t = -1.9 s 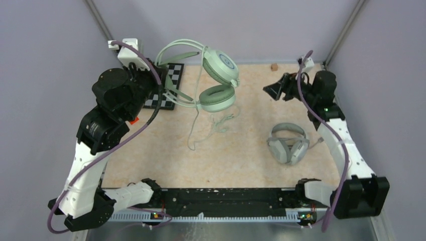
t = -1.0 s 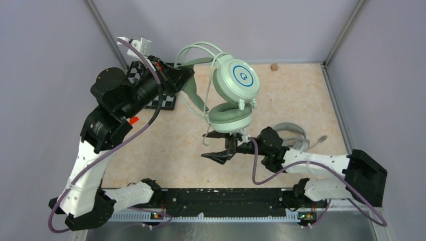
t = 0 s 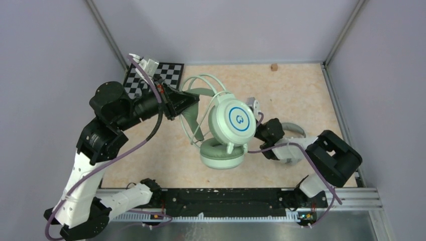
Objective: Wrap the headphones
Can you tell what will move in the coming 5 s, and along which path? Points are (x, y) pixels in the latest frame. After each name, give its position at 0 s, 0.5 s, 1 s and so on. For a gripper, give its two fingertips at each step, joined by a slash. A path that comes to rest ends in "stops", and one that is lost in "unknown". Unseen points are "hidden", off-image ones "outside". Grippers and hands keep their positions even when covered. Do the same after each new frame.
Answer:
mint green headphones: (222, 123) (199, 98) (193, 79) (192, 86) (208, 124) (204, 132) (196, 130) (196, 128) (199, 123) (204, 115) (213, 103)
robot's left gripper: (198, 97)/(198, 97) (167, 86)/(167, 86) (156, 71)/(156, 71) (155, 72)/(155, 72) (179, 106)/(179, 106) (184, 105)/(184, 105) (180, 100)/(180, 100) (174, 98)/(174, 98) (175, 99)/(175, 99) (179, 98)/(179, 98) (184, 93)/(184, 93)
robot's right gripper: (214, 116)/(214, 116) (218, 117)/(218, 117) (219, 123)/(219, 123) (219, 124)/(219, 124) (228, 107)/(228, 106) (228, 103)/(228, 102) (227, 115)/(227, 115) (218, 124)/(218, 124) (206, 131)/(206, 130) (197, 136)/(197, 135) (200, 135)/(201, 133)

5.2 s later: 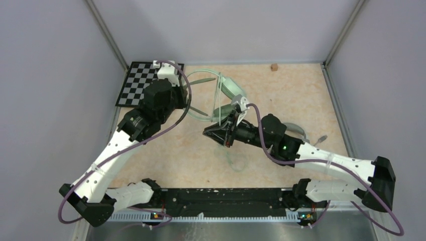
mint green headphones: (217, 99) (222, 91) (225, 86) (227, 99) (223, 116) (221, 130) (213, 135) (206, 134) (208, 128) (211, 119) (214, 109)
robot's left gripper: (186, 92)/(186, 92) (193, 87)/(193, 87) (195, 84)/(195, 84) (197, 86)/(197, 86) (196, 102)/(196, 102) (192, 101)/(192, 101) (197, 108)/(197, 108) (192, 101)/(192, 101) (191, 99)/(191, 99) (187, 94)/(187, 94) (185, 91)/(185, 91)
robot's right gripper: (203, 132)/(204, 130) (207, 141)/(208, 139) (207, 142)/(209, 138) (210, 135)/(210, 135) (232, 117)/(232, 116) (239, 115)/(239, 115) (240, 114)/(240, 113) (233, 124)/(233, 124) (223, 128)/(223, 128) (216, 135)/(215, 134) (207, 144)/(207, 142)

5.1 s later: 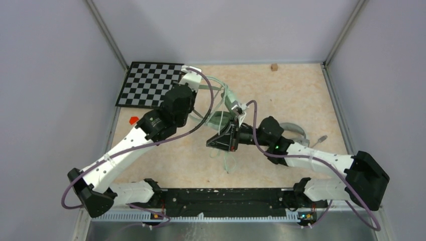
mint green headphones: (215, 107) (224, 95) (227, 91) (227, 87) (226, 84) (222, 81) (220, 80) (223, 82) (225, 84) stops
robot's left gripper: (186, 90)/(186, 90) (191, 87)/(191, 87) (196, 87)/(196, 87) (195, 83)/(195, 83) (192, 80)/(192, 80) (188, 80)/(188, 80) (187, 77)/(187, 77) (188, 77)/(188, 77) (192, 79)/(192, 79) stops
robot's right gripper: (206, 144)/(206, 142) (211, 137)/(212, 134) (211, 137)/(214, 133) (216, 138)/(218, 136) (221, 143)/(222, 141) (226, 146)/(227, 144) (230, 152)/(231, 149) (240, 148)/(244, 139) (229, 144)/(232, 135) (228, 141)/(231, 132) (219, 147)/(221, 138)

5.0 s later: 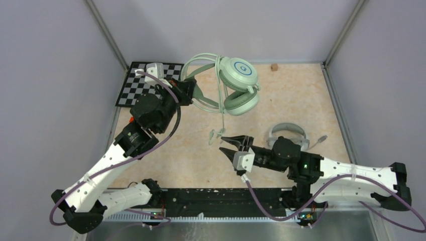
mint green headphones: (226, 84) (228, 85) (229, 86) (227, 84) (226, 81) (221, 66) (214, 65) (211, 64) (206, 65) (205, 70) (210, 71)
robot's left gripper: (195, 80)/(195, 80) (196, 80)/(196, 80) (198, 81)/(198, 81) (199, 82)/(199, 82) (194, 79)/(194, 79) (187, 66)/(187, 66) (184, 67)/(184, 67) (179, 66)/(179, 66) (174, 68)/(174, 68) (175, 74)/(175, 74) (181, 74)/(181, 74)
robot's right gripper: (219, 147)/(221, 138) (222, 140)/(224, 132) (224, 136)/(226, 129) (224, 133)/(225, 129) (227, 132)/(227, 132) (233, 153)/(233, 152) (230, 171)/(230, 170) (245, 159)/(245, 159) (244, 157)/(244, 157) (234, 146)/(239, 139) (227, 135)/(237, 125)

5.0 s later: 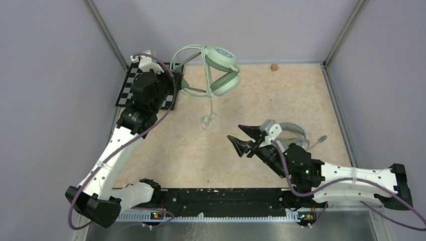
robot's left gripper: (181, 74)/(181, 74) (186, 74)/(186, 74) (186, 69)/(186, 69) (184, 69)/(184, 69) (182, 68)/(182, 68) (184, 67)/(184, 67) (185, 67)/(185, 67) (186, 67)/(186, 67) stops
robot's right gripper: (228, 135)/(238, 126) (215, 131)/(218, 128) (209, 132)/(217, 126) (215, 127)/(215, 127) (213, 138)/(217, 134) (214, 138)/(221, 131) (229, 139)/(235, 130) (215, 140)/(220, 127) (211, 134)/(211, 133) (210, 133)/(212, 130) (206, 135)/(209, 127)

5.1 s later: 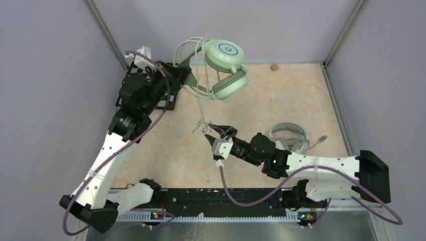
mint green headphones: (216, 69) (216, 69) (216, 69) (216, 68) (216, 68) (210, 67) (203, 70) (195, 74) (191, 67) (194, 69) (197, 70)
robot's left gripper: (190, 68)/(190, 68) (191, 68)/(191, 68) (190, 68)/(190, 68) (190, 68)/(190, 68) (190, 68)/(190, 68) (180, 69)/(180, 69) (173, 70)/(173, 70) (166, 74)/(166, 74) (166, 72)/(166, 72) (174, 75)/(174, 75) (173, 75)/(173, 75)
robot's right gripper: (205, 133)/(208, 125) (202, 128)/(205, 120) (202, 128)/(203, 124) (203, 127)/(204, 124) (205, 126)/(205, 126) (212, 154)/(212, 154) (217, 187)/(217, 187) (222, 194)/(222, 194) (222, 170)/(222, 170) (216, 158)/(216, 158) (220, 155)/(220, 154)

